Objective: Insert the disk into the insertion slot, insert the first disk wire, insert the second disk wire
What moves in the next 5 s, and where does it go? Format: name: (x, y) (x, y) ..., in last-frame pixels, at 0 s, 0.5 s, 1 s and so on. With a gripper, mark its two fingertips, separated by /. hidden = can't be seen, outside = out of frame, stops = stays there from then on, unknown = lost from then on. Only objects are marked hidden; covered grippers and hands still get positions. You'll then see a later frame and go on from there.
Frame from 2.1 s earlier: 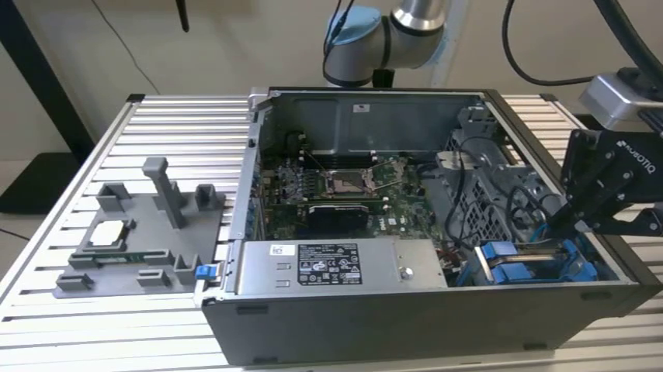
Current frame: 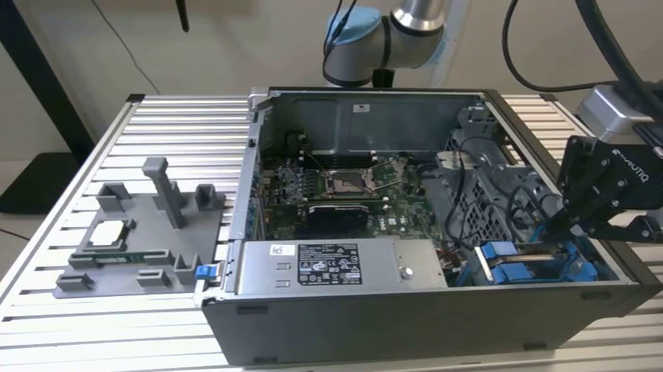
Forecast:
gripper: (556, 230)/(556, 230) (554, 232)/(554, 232) (553, 233)/(553, 233) (552, 233)/(552, 233) (552, 234)/(552, 234) (552, 234)/(552, 234) (552, 235)/(552, 235) (551, 235)/(551, 235) (549, 238)/(549, 238) (540, 204)/(575, 265) (542, 200)/(578, 262)

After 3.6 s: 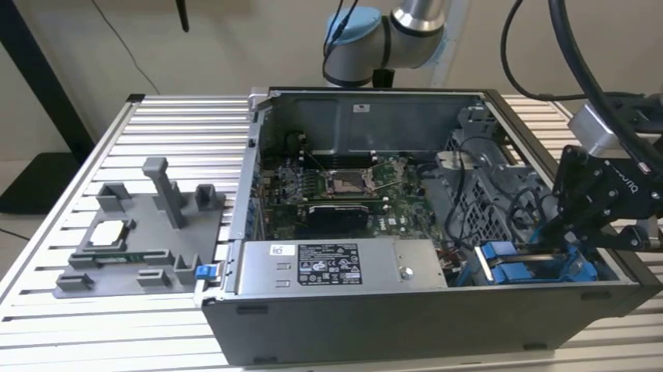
gripper: (551, 235)/(551, 235) (546, 228)/(557, 246) (540, 203)/(575, 265) (543, 199)/(580, 261) (549, 189)/(588, 252) (554, 181)/(595, 245) (556, 175)/(597, 237) (557, 173)/(599, 235) (556, 167)/(596, 226) (555, 168)/(598, 225) (558, 168)/(601, 224)

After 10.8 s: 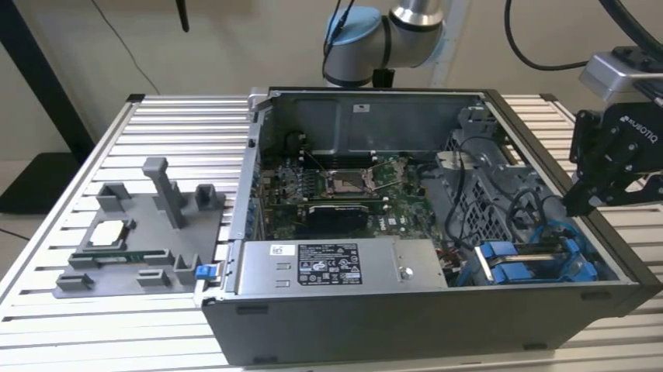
black disk cable with connector: (549, 209) (549, 209) (549, 209) (549, 209) (549, 207) (548, 205) (546, 204) (544, 203) (542, 201) stops
gripper: (559, 173)/(603, 227) (573, 205)/(573, 205) (572, 205)/(572, 205) (572, 205)/(572, 205) (572, 204)/(572, 204) (572, 201)/(572, 201) (571, 199)/(571, 199) (568, 198)/(568, 198) (564, 196)/(564, 196) (561, 195)/(561, 195) (557, 195)/(557, 195)

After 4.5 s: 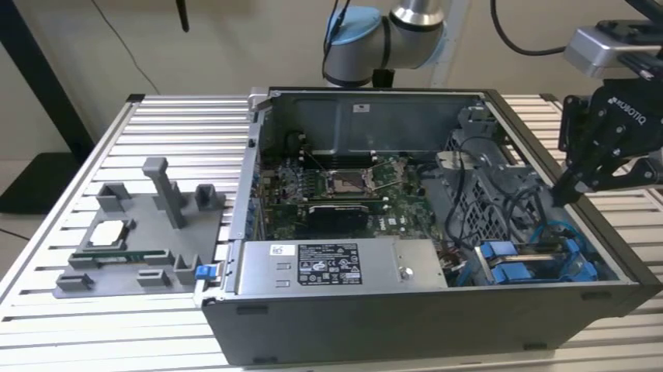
black disk cable with connector: (540, 200) (537, 200) (534, 199) (530, 201) (526, 202) (523, 204) (522, 207) stops
gripper: (561, 195)/(561, 195) (557, 195)/(557, 195) (551, 195)/(551, 195) (545, 196)/(545, 196) (539, 197)/(539, 197) (535, 199)/(535, 199) (535, 203)/(535, 203) (537, 208)/(537, 208) stops

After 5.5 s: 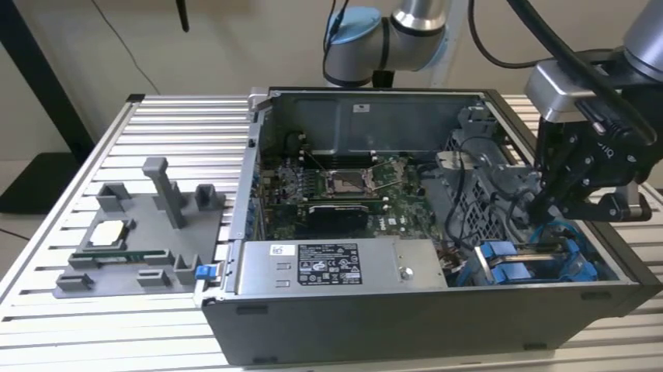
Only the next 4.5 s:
gripper: (538, 214)/(538, 214) (537, 217)/(537, 217) (537, 221)/(537, 221) (537, 224)/(537, 224) (537, 227)/(537, 227) (537, 229)/(537, 229) stops

